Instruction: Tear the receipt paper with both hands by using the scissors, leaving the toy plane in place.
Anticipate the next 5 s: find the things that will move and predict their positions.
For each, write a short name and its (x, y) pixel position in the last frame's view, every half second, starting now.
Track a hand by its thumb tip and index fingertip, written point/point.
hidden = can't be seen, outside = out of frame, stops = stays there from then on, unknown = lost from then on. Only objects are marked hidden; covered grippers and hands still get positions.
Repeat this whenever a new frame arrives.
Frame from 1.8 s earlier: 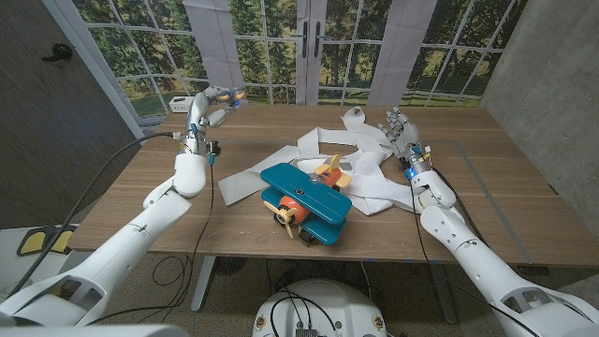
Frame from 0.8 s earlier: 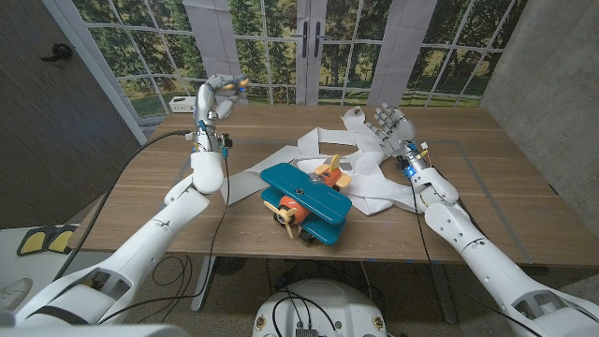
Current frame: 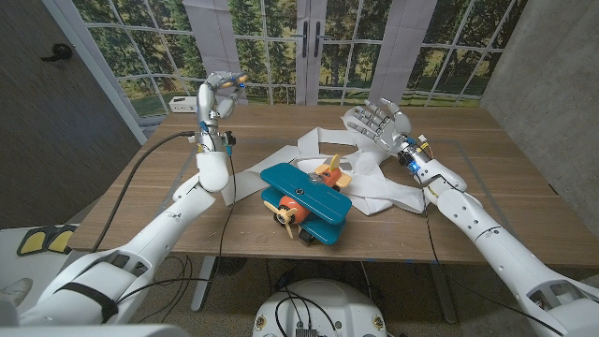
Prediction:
grey and orange scissors: (236, 81) (236, 79) (237, 77) (237, 75) (239, 73) (240, 71) (242, 68) (243, 64) (245, 59) (252, 57) (262, 57)
left robot hand: (240, 88)/(240, 81) (240, 85)/(240, 78) (240, 83)/(240, 76) (241, 81)/(240, 74) (243, 79)/(241, 72) (245, 77)/(243, 70) (247, 74)/(245, 66) (247, 70)/(245, 62) (248, 65)/(248, 57) (258, 63)/(257, 54) (268, 63)/(267, 53)
right robot hand: (382, 100)/(366, 102) (376, 100)/(355, 104) (370, 99)/(344, 106) (363, 100)/(335, 108) (357, 102)/(328, 110) (351, 102)/(322, 112) (349, 99)/(319, 109) (346, 96)/(315, 106) (341, 94)/(309, 103) (334, 91)/(301, 101) (330, 89)/(297, 99)

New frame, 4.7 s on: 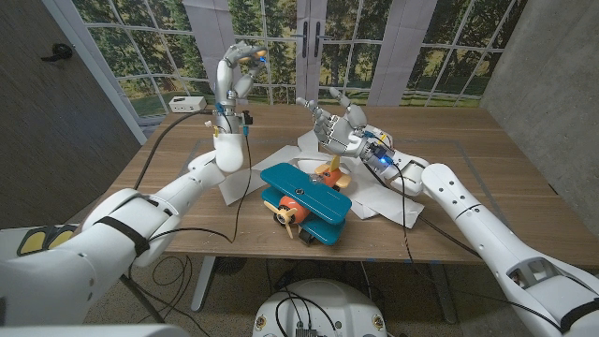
grey and orange scissors: (256, 56) (266, 58) (275, 59) (284, 61) (291, 64) (294, 66) (295, 67) (298, 69) (302, 71) (304, 74) (306, 75)
left robot hand: (262, 62)/(260, 52) (271, 63)/(272, 54) (280, 65)/(280, 56) (288, 68)/(288, 59) (293, 72)/(295, 63) (294, 74)/(297, 64) (295, 76)/(297, 65) (297, 77)/(299, 67) (298, 78)/(301, 69) (299, 79)/(303, 71) (300, 82)/(305, 73)
right robot hand: (331, 90)/(298, 100) (329, 89)/(297, 98) (327, 88)/(296, 95) (324, 88)/(292, 95) (320, 90)/(287, 96) (318, 90)/(286, 95) (320, 87)/(288, 89) (320, 82)/(287, 84) stops

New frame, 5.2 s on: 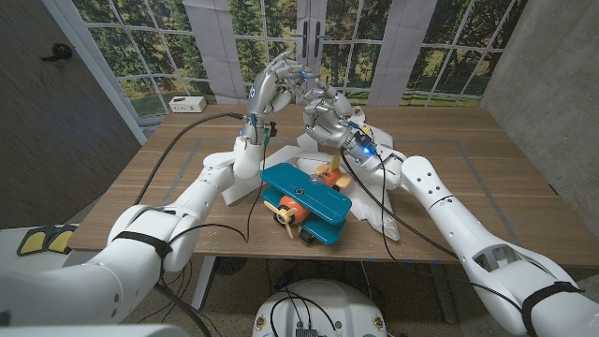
grey and orange scissors: (307, 76) (308, 77) (308, 77) (309, 78) (309, 79) (310, 81) (312, 83) (313, 85) (316, 86) stops
right robot hand: (315, 81)/(288, 81) (315, 81)/(289, 81) (316, 81)/(290, 82) (316, 82)/(290, 83) (316, 82)/(291, 83) (317, 84)/(293, 85) (317, 86)/(296, 86) (318, 87)/(298, 88) (320, 89)/(303, 90) (322, 91)/(307, 92) (323, 92)/(309, 93)

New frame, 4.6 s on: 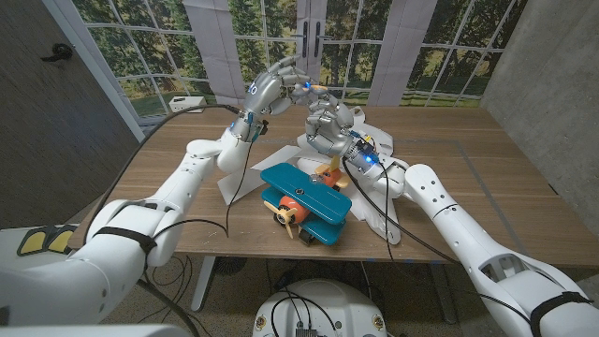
grey and orange scissors: (319, 88) (320, 88) (320, 89) (321, 90) (322, 90) (323, 91) (324, 91) (324, 91) (323, 95) (324, 98) (330, 98)
left robot hand: (306, 91)/(311, 82) (307, 91)/(312, 82) (306, 91)/(311, 82) (307, 91)/(311, 84) (307, 92)/(312, 85) (308, 93)/(312, 85) (306, 94)/(312, 86) (307, 95)/(313, 88) (304, 100)/(309, 94) stops

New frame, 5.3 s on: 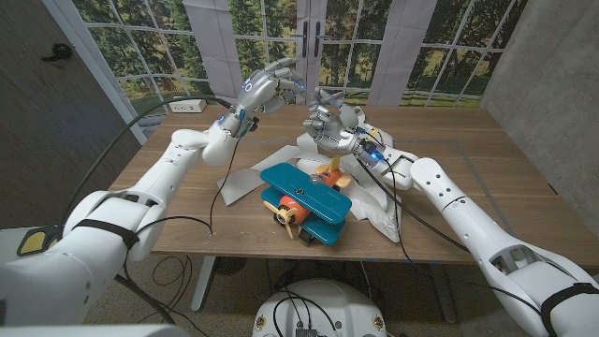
grey and orange scissors: (336, 96) (338, 96) (340, 96) (342, 94) (343, 94) (346, 92) (350, 89) (358, 87) (363, 88) (368, 89) (368, 87)
left robot hand: (292, 94)/(304, 90) (292, 94)/(303, 90) (292, 94)/(303, 90) (291, 93)/(302, 90) (288, 93)/(298, 90) (282, 84)/(292, 83) (274, 77)/(284, 75) (266, 71)/(274, 69) (263, 70)/(268, 68) stops
right robot hand: (321, 92)/(317, 90) (321, 92)/(314, 93) (322, 93)/(311, 97) (321, 92)/(309, 100) (321, 93)/(307, 101) (321, 94)/(305, 102) (324, 93)/(306, 101) (332, 93)/(316, 101) (337, 95)/(320, 103) (345, 98)/(329, 106) (349, 98)/(330, 105)

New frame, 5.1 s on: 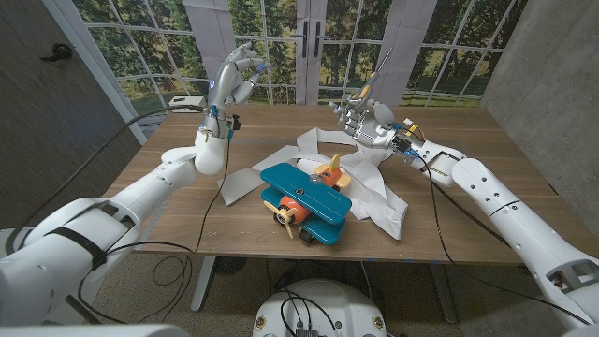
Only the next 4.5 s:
grey and orange scissors: (368, 86) (367, 83) (366, 81) (370, 82) (372, 81) (375, 79) (379, 79) (384, 78) (390, 77) (391, 75)
right robot hand: (350, 97)/(330, 105) (350, 97)/(332, 104) (349, 96)/(334, 103) (352, 94)/(339, 102) (357, 90)/(347, 98) (364, 85)/(354, 94) (371, 81)/(358, 92) (379, 76)/(363, 90) (388, 70)/(367, 87) (390, 67)/(369, 86)

